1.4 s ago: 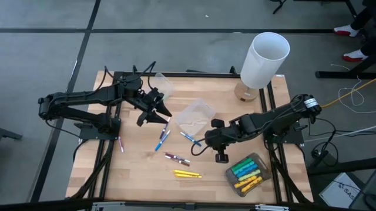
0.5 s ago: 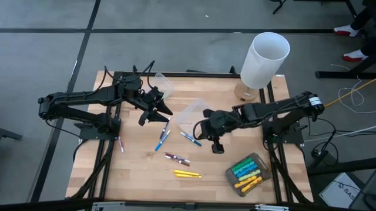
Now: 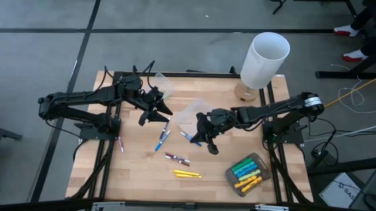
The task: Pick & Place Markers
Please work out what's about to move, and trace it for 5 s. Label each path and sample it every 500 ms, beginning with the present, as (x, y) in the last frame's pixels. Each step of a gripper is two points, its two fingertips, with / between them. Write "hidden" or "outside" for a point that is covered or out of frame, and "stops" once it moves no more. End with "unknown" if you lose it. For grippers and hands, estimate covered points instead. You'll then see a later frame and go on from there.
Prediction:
robot's right gripper: (191, 141)/(191, 141) (195, 144)/(195, 144) (200, 142)/(200, 142) (201, 148)/(201, 148) (200, 149)/(200, 149) (199, 149)/(199, 148) (197, 149)/(199, 145) (194, 148)/(197, 142) (192, 145)/(196, 139) stops

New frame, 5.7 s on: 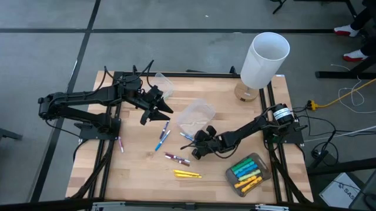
blue and white marker: (191, 139) (190, 139) (190, 139) (183, 147) (179, 136) (180, 124) (182, 113) (181, 105) (180, 98) (178, 91) (177, 88)
robot's left gripper: (173, 113)/(170, 119) (173, 113)/(170, 119) (173, 113)/(170, 119) (172, 112)/(169, 118) (170, 110)/(166, 117) (168, 98)/(167, 107) (168, 92)/(166, 100) (167, 87)/(165, 96) (169, 82)/(167, 91) (177, 81)/(175, 90) (182, 81)/(179, 89)
robot's right gripper: (193, 142)/(194, 140) (193, 142)/(194, 141) (192, 143)/(193, 142) (186, 149)/(187, 147) (180, 141)/(181, 139) (185, 127)/(185, 126) (187, 119)/(188, 117) (187, 110)/(188, 108) (184, 100)/(185, 99) (183, 95)/(184, 94) (183, 93)/(183, 91)

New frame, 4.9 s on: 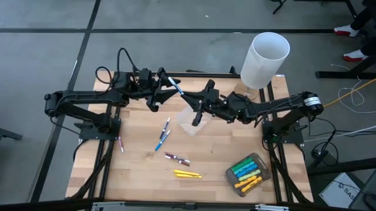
robot's right gripper: (182, 93)/(183, 92) (182, 93)/(183, 91) (182, 92)/(183, 91) (182, 93)/(184, 88) (188, 96)/(190, 92) (194, 104)/(194, 104) (198, 109)/(198, 109) (212, 115)/(212, 115) (224, 122)/(224, 122) (229, 120)/(229, 120) (234, 121)/(234, 121)

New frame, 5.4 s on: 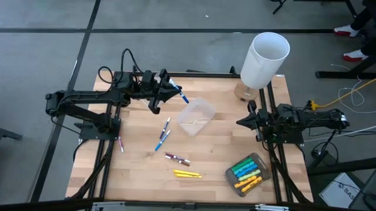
blue and white marker: (179, 91) (179, 91) (179, 91) (179, 91) (179, 93) (178, 87) (177, 81) (170, 78) (158, 78) (153, 81) (154, 87)
robot's left gripper: (182, 88)/(182, 89) (182, 88)/(182, 89) (182, 88)/(182, 89) (182, 88)/(182, 90) (182, 89)/(182, 91) (183, 83)/(182, 85) (182, 76)/(182, 77) (173, 75)/(173, 76) (159, 77)/(160, 78) (155, 77)/(156, 78) (157, 85)/(157, 85)

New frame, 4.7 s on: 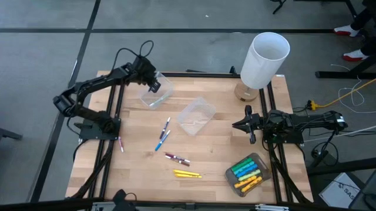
blue and white marker: (154, 83) (154, 90) (154, 92) (154, 92) (152, 90) (151, 88) hidden (151, 88) stops
robot's left gripper: (156, 80)/(157, 81) (157, 87)/(158, 87) (156, 89)/(157, 89) (156, 88)/(158, 90) (160, 88)/(162, 90) (164, 92)/(166, 94) (169, 107)/(170, 110) (170, 120)/(172, 124) (168, 131)/(169, 135) (163, 142)/(165, 146) (162, 149)/(165, 153)

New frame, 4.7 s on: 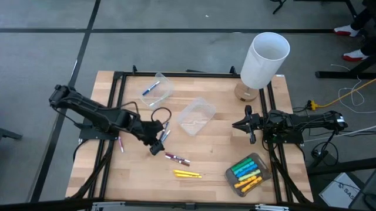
robot's left gripper: (161, 146)/(164, 149) (161, 149)/(165, 153) (155, 139)/(160, 143) (155, 134)/(159, 138) (157, 137)/(161, 141) (164, 143)/(167, 146) (161, 153)/(165, 158) (159, 144)/(163, 149) (157, 137)/(162, 143) stops

